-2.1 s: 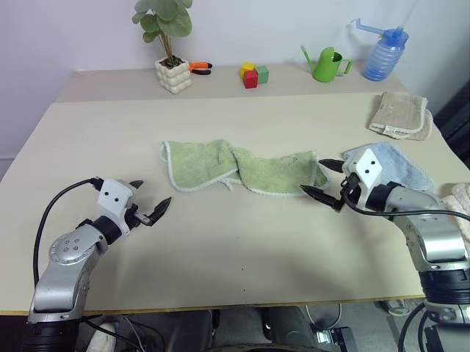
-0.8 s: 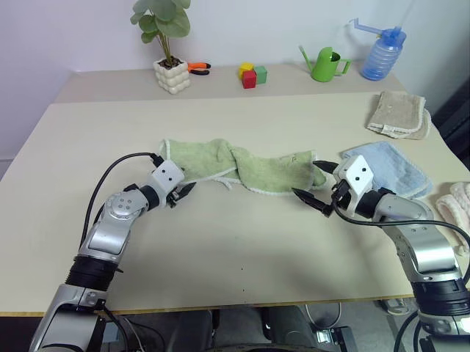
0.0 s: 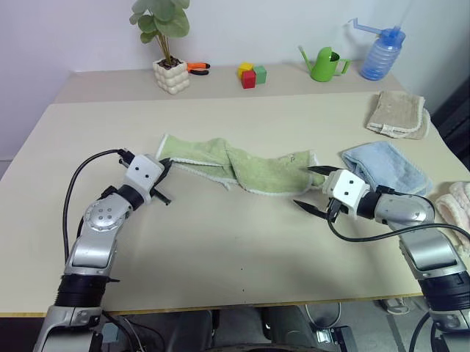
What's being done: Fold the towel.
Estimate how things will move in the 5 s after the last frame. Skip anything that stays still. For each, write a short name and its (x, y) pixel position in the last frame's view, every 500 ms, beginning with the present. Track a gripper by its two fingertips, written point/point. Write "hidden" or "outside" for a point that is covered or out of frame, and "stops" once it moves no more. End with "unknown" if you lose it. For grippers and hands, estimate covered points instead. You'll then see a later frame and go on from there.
green towel: (242, 166) (242, 167) (242, 167) (242, 167) (243, 166) (244, 142) (236, 94) (229, 173) (229, 174) (227, 169) (226, 168)
left gripper: (170, 158)/(173, 160) (168, 170)/(171, 172) (170, 172)/(173, 175) (170, 170)/(173, 172) (162, 165)/(165, 168) (143, 116)/(146, 119) (116, 55)/(120, 57) (125, 164)/(128, 167) (137, 161)/(140, 164) (145, 150)/(149, 153) (140, 147)/(149, 151)
right gripper: (307, 168)/(292, 199) (299, 163)/(293, 195) (309, 167)/(307, 197) (302, 159)/(303, 188) (308, 152)/(310, 166) (332, 103)/(331, 109) (356, 55)/(355, 62) (327, 173)/(329, 179) (321, 160)/(323, 166) (313, 147)/(313, 152) (323, 145)/(315, 155)

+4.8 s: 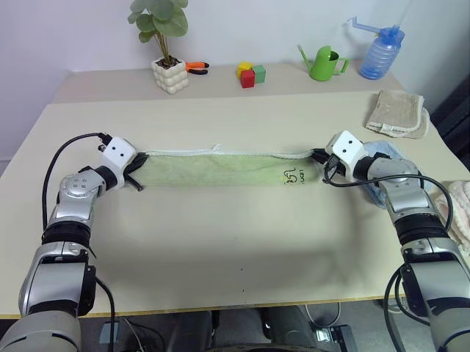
green towel: (226, 169) (226, 168) (225, 168) (228, 168) (234, 169) (240, 170) (237, 171) (236, 170) (234, 170) (231, 171) (228, 172)
left gripper: (145, 153)/(149, 155) (132, 139)/(149, 145) (186, 159)/(203, 174) (226, 178)/(240, 198) (227, 180)/(241, 200) (229, 182)/(242, 202) (228, 182)/(241, 202) (226, 182)/(239, 202) (223, 183)/(237, 202) (212, 181)/(228, 197) (187, 181)/(212, 194)
right gripper: (311, 150)/(311, 155) (341, 139)/(321, 156) (321, 163)/(311, 175) (302, 170)/(304, 176) (306, 159)/(308, 164) (309, 148)/(311, 152) (291, 147)/(292, 151) (288, 141)/(287, 145) (286, 136)/(282, 139) (277, 144)/(270, 156) (267, 148)/(253, 182)

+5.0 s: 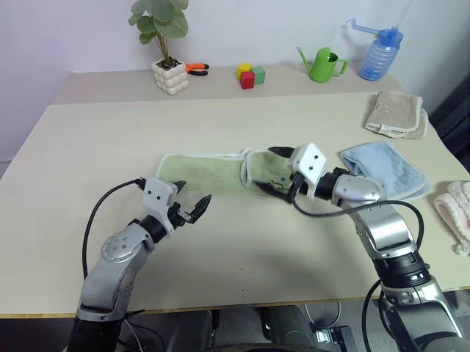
green towel: (228, 172) (228, 172) (228, 171) (212, 169) (210, 164) (222, 168) (227, 170) stops
left gripper: (187, 181)/(212, 194) (184, 180)/(187, 176) (172, 169)/(173, 166) (150, 162)/(151, 159) (173, 131)/(178, 131) (229, 155)/(239, 160) (219, 158)/(227, 161) (203, 152)/(209, 154) (206, 165)/(212, 167) (172, 164)/(178, 166) (191, 175)/(200, 169)
right gripper: (267, 148)/(253, 182) (248, 166)/(237, 202) (248, 169)/(237, 205) (246, 171)/(236, 208) (250, 170)/(239, 205) (261, 170)/(249, 204) (269, 163)/(263, 179) (248, 147)/(247, 152) (246, 168)/(244, 172) (267, 157)/(250, 173) (264, 157)/(246, 185)

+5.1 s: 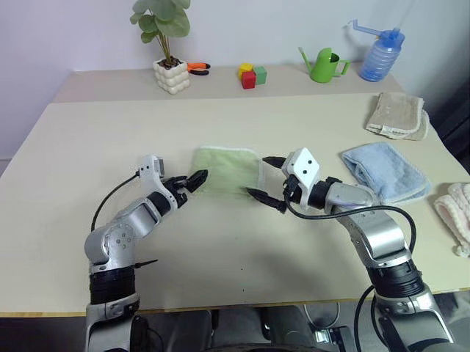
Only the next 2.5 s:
green towel: (226, 172) (232, 169) (162, 163) (67, 171) (63, 179) (63, 179)
left gripper: (198, 178)/(208, 170) (209, 178)/(214, 173) (140, 170)/(141, 167) (58, 187)/(55, 183) (57, 178)/(65, 168) (51, 158)/(78, 139)
right gripper: (261, 158)/(245, 188) (258, 169)/(244, 202) (255, 175)/(243, 209) (252, 175)/(241, 210) (253, 170)/(241, 204) (253, 164)/(239, 197)

